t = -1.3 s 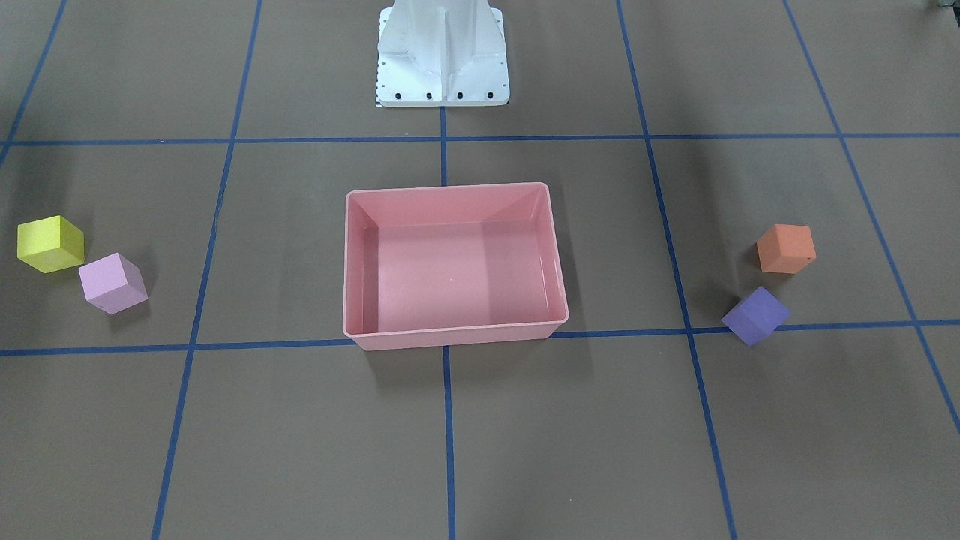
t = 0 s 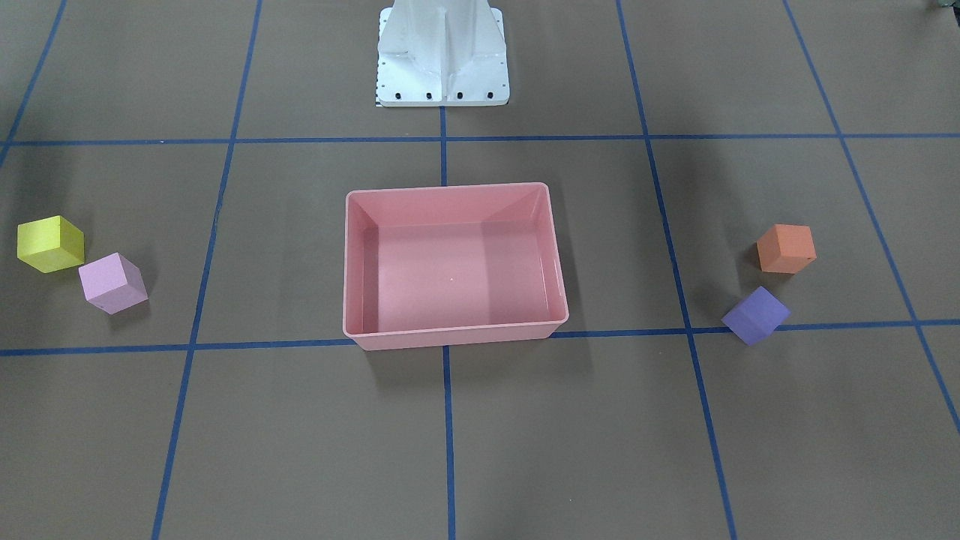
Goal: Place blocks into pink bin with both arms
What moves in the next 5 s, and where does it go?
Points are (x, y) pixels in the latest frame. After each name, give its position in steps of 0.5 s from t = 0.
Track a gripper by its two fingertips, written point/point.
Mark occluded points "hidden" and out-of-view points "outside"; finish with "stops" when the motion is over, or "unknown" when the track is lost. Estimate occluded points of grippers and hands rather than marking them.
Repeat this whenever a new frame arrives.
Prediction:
orange block: (786, 249) (786, 249) (786, 249) (786, 249) (786, 249) (786, 249) (809, 230) (791, 216) (738, 207) (636, 200) (526, 193)
robot's left gripper: outside (955, 228)/(899, 219) (879, 232)/(829, 230) (831, 242)/(782, 242) (819, 246)/(771, 246) (805, 245)/(760, 245) (805, 227)/(777, 228) (825, 205)/(796, 208) (758, 198)/(729, 206) (592, 191)/(561, 201) (526, 187)/(494, 197)
robot's right gripper: outside outside outside outside outside outside outside outside (55, 261)/outside (119, 272)/(58, 293) (133, 276)/(74, 297)

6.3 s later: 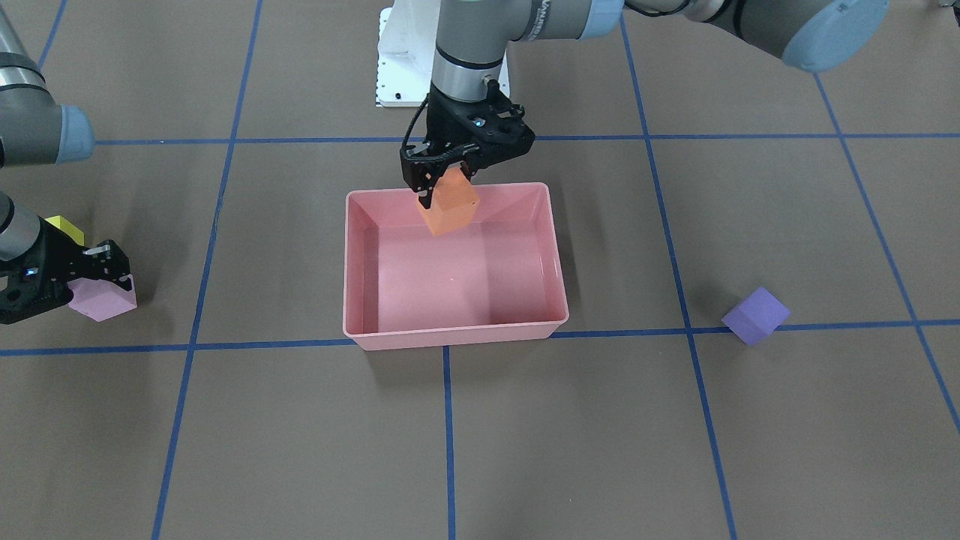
orange block: (447, 201) (428, 228) (409, 256) (399, 270) stops
light pink block: (102, 291) (149, 287) (196, 284) (299, 262) (417, 240) (445, 255) (474, 269) (495, 279) stops
robot's left gripper: (459, 197)/(426, 209) (447, 197)/(397, 213) (504, 204)/(442, 216) (658, 237)/(592, 244) (778, 258)/(710, 261) (824, 266)/(762, 276) (824, 292)/(775, 314) (787, 297)/(744, 321) (777, 290)/(735, 315) (778, 295)/(737, 319) (776, 306)/(745, 324)
robot's right gripper: (127, 288)/(91, 300) (100, 300)/(63, 315) (169, 297)/(127, 313) (346, 256)/(304, 265) (459, 232)/(420, 238) (500, 239)/(463, 244) (507, 236)/(462, 242) (516, 223)/(458, 232) (513, 222)/(454, 231) (497, 223)/(439, 232) (453, 218)/(394, 228)

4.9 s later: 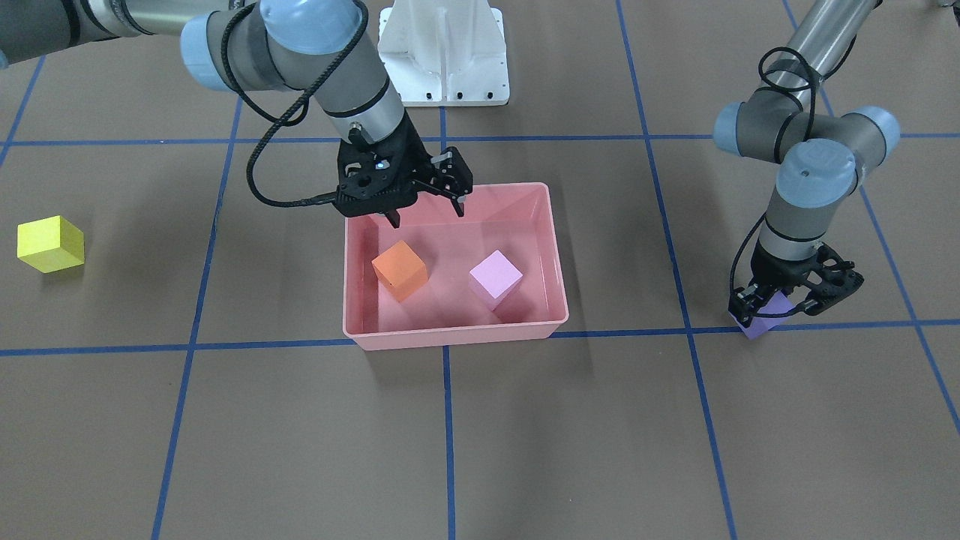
purple block: (761, 312) (774, 305) (719, 294) (655, 281) (612, 273) (607, 273) (603, 271) (600, 270) (532, 240) (505, 236) (484, 237)
yellow block: (51, 245) (51, 245) (51, 245) (51, 245) (51, 245) (51, 245) (51, 245) (51, 245) (52, 246) (76, 247) (103, 248)
robot's left gripper: (777, 304)/(742, 324) (783, 305)/(755, 321) (774, 286)/(743, 305) (670, 273)/(640, 295) (624, 269)/(595, 291) (621, 270)/(592, 291) (620, 270)/(590, 291) (607, 264)/(577, 285) (542, 238)/(511, 256) (501, 213)/(469, 229) (481, 188)/(426, 206)
robot's right gripper: (460, 217)/(401, 227) (350, 239)/(286, 249) (178, 253)/(109, 264) (71, 238)/(1, 254) (46, 247)/outside (62, 245)/(1, 262) (79, 238)/(21, 255) (81, 233)/(26, 250) (74, 238)/(36, 249) (51, 237)/(11, 250) (48, 245)/(9, 262)

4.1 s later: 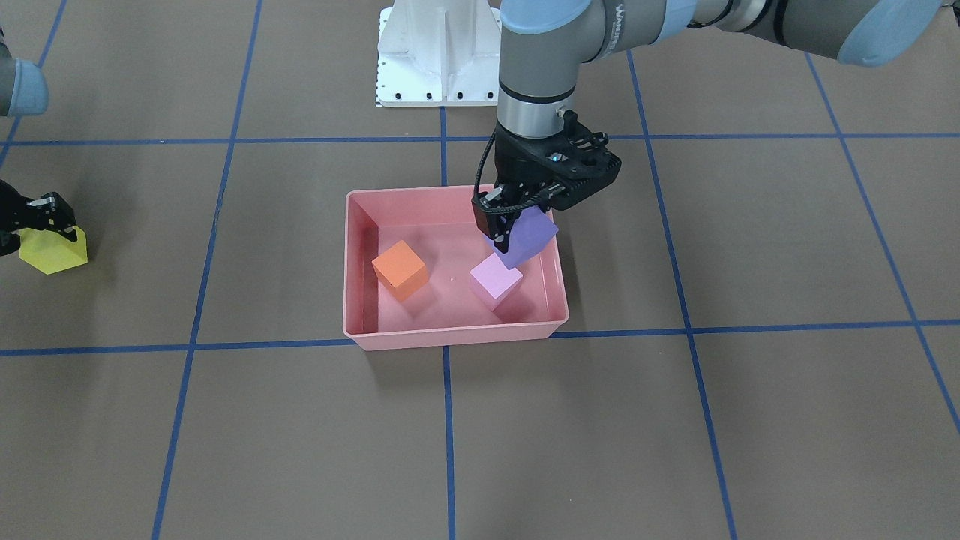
purple block: (522, 235) (502, 237) (481, 238) (465, 239) stops
yellow block: (53, 246) (80, 247) (107, 248) (161, 245) (328, 221) (415, 217) (427, 232) (432, 239) stops
robot's left gripper: (534, 234)/(504, 252) (495, 209)/(462, 224) (484, 189)/(428, 206) (594, 219)/(527, 232) (807, 247)/(730, 247) (886, 239)/(808, 239) (900, 240)/(825, 240) outside/(891, 233) outside/(957, 212) outside outside
robot's right gripper: (72, 238)/(34, 250) (47, 238)/(7, 251) (54, 247)/(15, 263) (206, 233)/(166, 246) (391, 209)/(350, 218) (451, 205)/(412, 211) (461, 199)/(404, 208) (338, 225)/(276, 232) (74, 249)/(4, 261) outside outside

